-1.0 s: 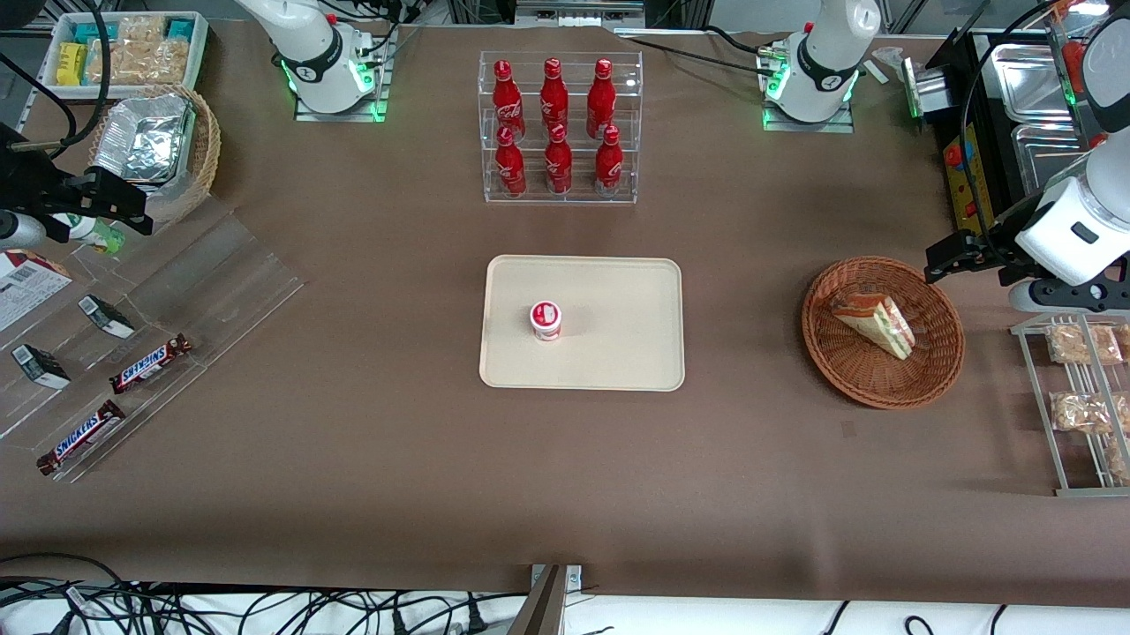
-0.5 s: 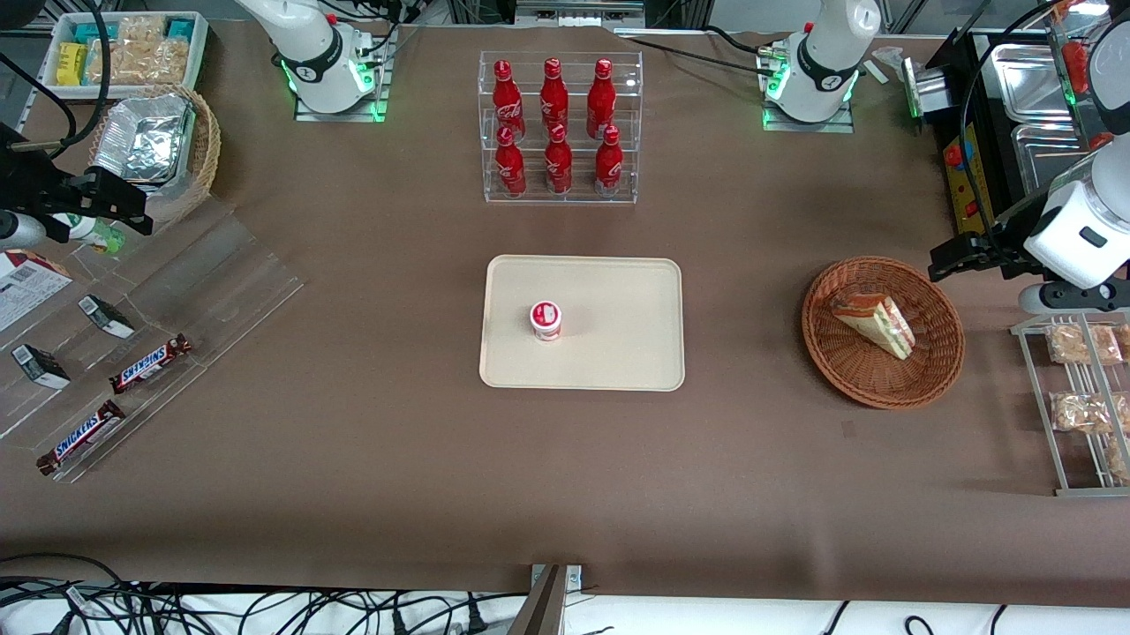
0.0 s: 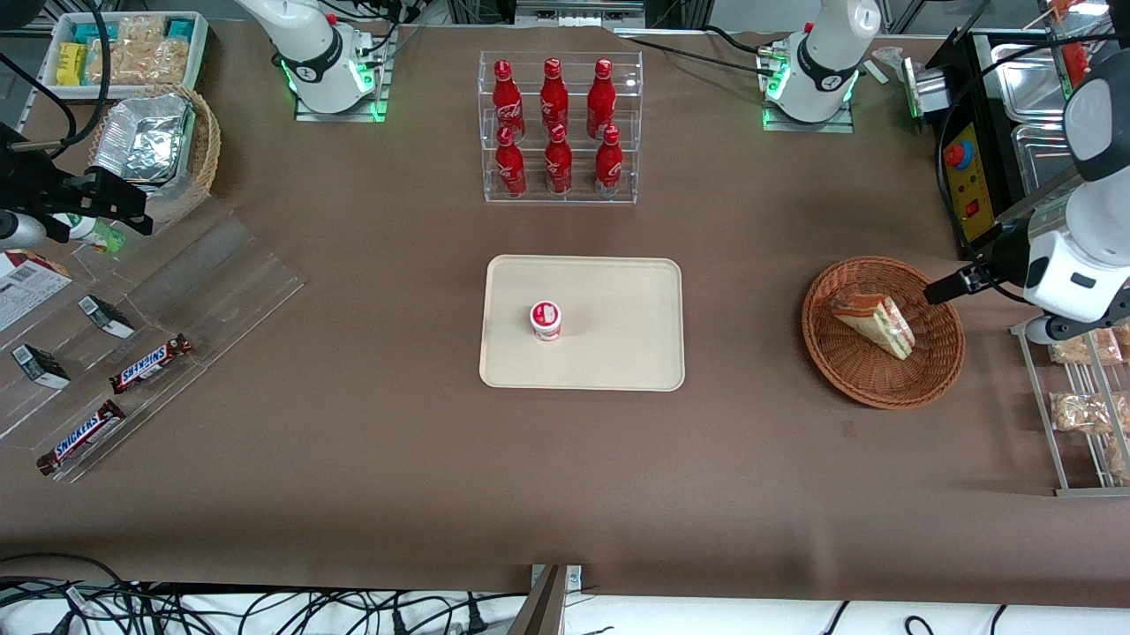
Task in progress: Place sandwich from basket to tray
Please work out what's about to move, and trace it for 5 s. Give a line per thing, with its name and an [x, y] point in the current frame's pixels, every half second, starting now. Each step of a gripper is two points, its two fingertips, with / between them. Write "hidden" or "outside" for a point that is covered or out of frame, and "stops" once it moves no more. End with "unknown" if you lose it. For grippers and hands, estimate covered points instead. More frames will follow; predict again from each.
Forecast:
wrapped triangular sandwich: [878, 325] [878, 325] [878, 325] [878, 325] [878, 325] [878, 325] [878, 325] [878, 327] [886, 329] [831, 322] [753, 313]
gripper: [929, 296]/[985, 274] [907, 317]/[949, 287] [894, 319]/[927, 286] [884, 329]/[912, 294] [872, 341]/[898, 307] [863, 338]/[890, 306] [866, 332]/[882, 314] [872, 326]/[881, 316] [889, 321]/[899, 315] [837, 314]/[848, 310] [745, 298]/[757, 297]

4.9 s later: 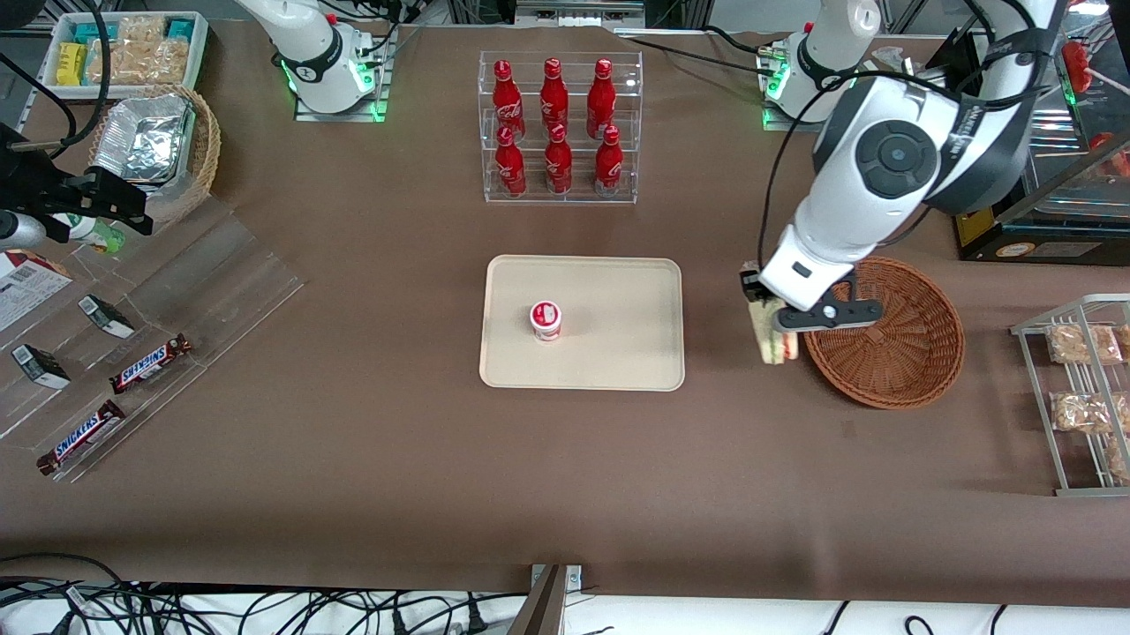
wrapped triangular sandwich: [770, 316] [699, 303] [653, 302] [636, 307] stops
gripper: [765, 303]/[777, 302] [697, 284]/[708, 284] [648, 285]/[658, 286] [628, 293]/[638, 294] [628, 300]/[635, 300] [619, 300]/[646, 302] [611, 303]/[658, 306] [666, 316]/[718, 310] [754, 329]/[811, 315] [793, 327]/[852, 314] [876, 278]/[942, 272]

